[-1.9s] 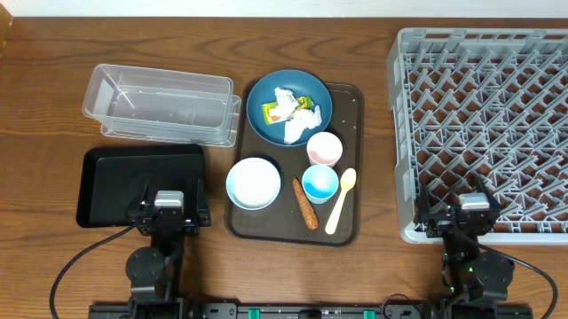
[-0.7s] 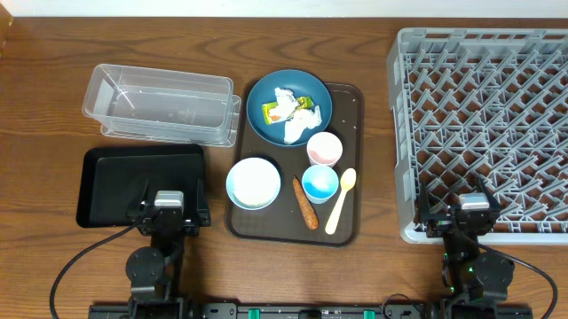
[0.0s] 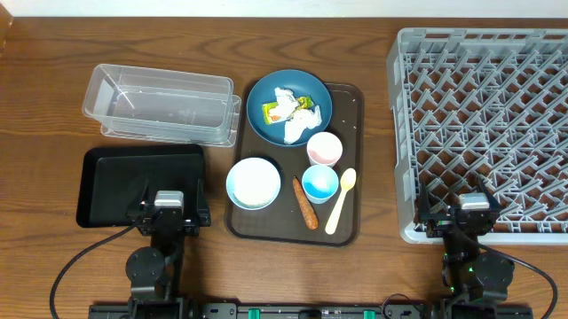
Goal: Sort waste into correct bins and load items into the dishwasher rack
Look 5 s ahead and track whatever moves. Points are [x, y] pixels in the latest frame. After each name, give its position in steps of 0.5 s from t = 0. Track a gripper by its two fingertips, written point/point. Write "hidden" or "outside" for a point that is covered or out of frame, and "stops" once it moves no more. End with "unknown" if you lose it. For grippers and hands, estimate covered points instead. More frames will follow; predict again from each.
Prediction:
robot's left gripper: [150, 182]/[199, 182] [151, 182]/[199, 182] [157, 186]/[202, 183] [164, 159]/[209, 157] [169, 159]/[213, 157] [197, 108]/[239, 109] [255, 87]/[293, 94] [266, 100]/[302, 108] [273, 110]/[295, 115] [278, 113]/[288, 115] [283, 114]/[284, 114]
robot's right gripper: [422, 182]/[474, 179] [422, 181]/[473, 178] [432, 177]/[482, 180] [443, 140]/[497, 143] [426, 131]/[474, 132] [422, 130]/[469, 130] stops

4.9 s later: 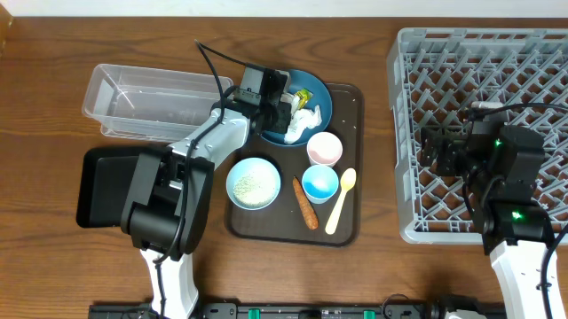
small crumpled white napkin: [287, 101] [253, 76] [223, 64] [213, 101] [209, 116] stops
large crumpled white napkin: [302, 123] [302, 123] [302, 123] [302, 123] [302, 123] [302, 123] [302, 123] [302, 121] [266, 84] [223, 99] [212, 107]
robot's left gripper: [283, 114]/[284, 114] [270, 90]/[271, 91] [208, 83]/[209, 83] [190, 99]/[213, 97] [240, 82]/[263, 86] [281, 102]/[302, 110] [289, 115]/[308, 122] [297, 117]/[300, 118] [257, 83]/[261, 83] [191, 90]/[205, 90] [190, 90]/[216, 90]

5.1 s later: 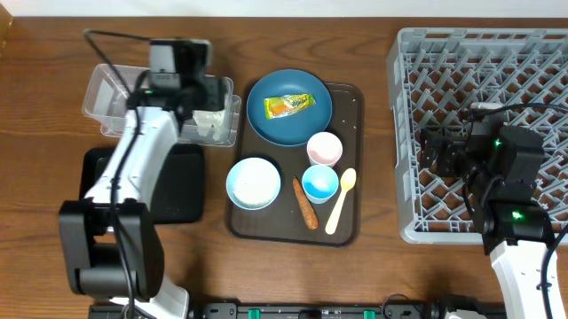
yellow-green snack wrapper: [289, 105] [289, 105] [289, 105] [290, 105] [291, 105] hidden hidden hidden hidden hidden [178, 114]
robot's left gripper: [201, 86]/[227, 88] [264, 86]/[287, 102] [283, 95]/[304, 114] [285, 101]/[304, 118] [288, 102]/[304, 116] [294, 106]/[298, 110] [285, 95]/[286, 95] [213, 90]/[214, 90] [173, 89]/[188, 88] [219, 100]/[242, 102] [284, 121]/[306, 131]

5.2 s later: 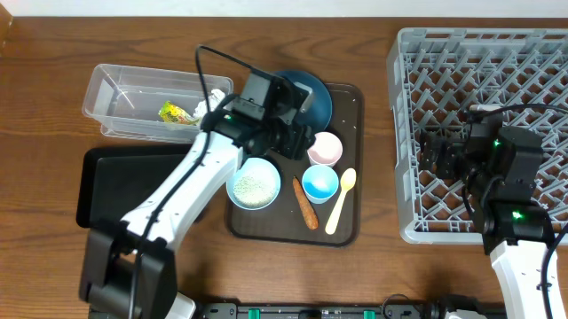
pink cup: [324, 149] [326, 151] [328, 154] [310, 103] [312, 89] [328, 91] [332, 91] stops
robot's left gripper: [292, 131]/[313, 141] [306, 147]/[321, 154] [316, 143]/[317, 144] [292, 98]/[293, 98] [293, 86]/[293, 86] [311, 88]/[312, 88] [313, 90]/[314, 90] stops
robot's right gripper: [421, 135]/[467, 136] [421, 135]/[467, 137] [421, 137]/[467, 138] [415, 125]/[460, 124] [365, 122]/[384, 102] [339, 128]/[352, 101] [341, 109]/[360, 79] [331, 118]/[346, 84] [332, 117]/[345, 82] [333, 114]/[342, 89] [334, 113]/[342, 89]

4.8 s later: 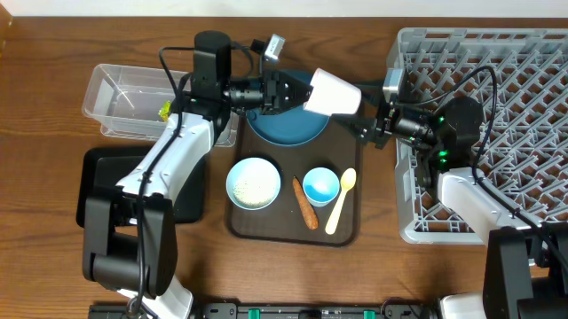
pink cup: [333, 94] [340, 89] [368, 88] [447, 86] hidden hidden hidden [566, 156] [565, 158] [563, 162] hidden
robot's left gripper: [315, 93]/[318, 91] [292, 104]/[299, 101] [262, 108]/[268, 106] [224, 103]/[237, 102] [218, 102]/[232, 101] [218, 102]/[232, 101] [218, 104]/[232, 103] [218, 105]/[232, 103] [218, 105]/[232, 103] [218, 105]/[232, 103] [208, 106]/[242, 102]
robot's right gripper: [333, 114]/[342, 89] [337, 105]/[349, 92] [362, 100]/[381, 97] [442, 89]/[468, 93] [540, 132]/[566, 148] outside outside outside outside outside [515, 102]/[546, 127]

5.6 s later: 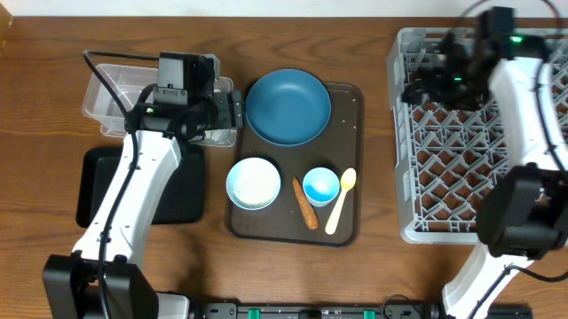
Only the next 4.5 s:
light blue cup: [320, 186] [320, 186] [320, 186] [319, 185] [317, 185] [316, 184] [316, 149] [315, 113] [315, 77] [315, 78]
robot's left gripper: [207, 110]/[243, 106] [211, 118]/[248, 115] [258, 137]/[295, 144] [280, 168]/[315, 180] [294, 176]/[307, 181] [300, 178]/[301, 179] [281, 124]/[282, 124] [283, 59]/[284, 58] [300, 75]/[301, 75] [300, 76]/[301, 76]
robot's right gripper: [400, 99]/[438, 104] [380, 89]/[415, 89] [408, 90]/[450, 93] [421, 91]/[465, 96] [421, 91]/[465, 96] [421, 92]/[465, 96] [431, 79]/[478, 90] [370, 86]/[398, 78] [341, 102]/[340, 68] [331, 104]/[324, 65]

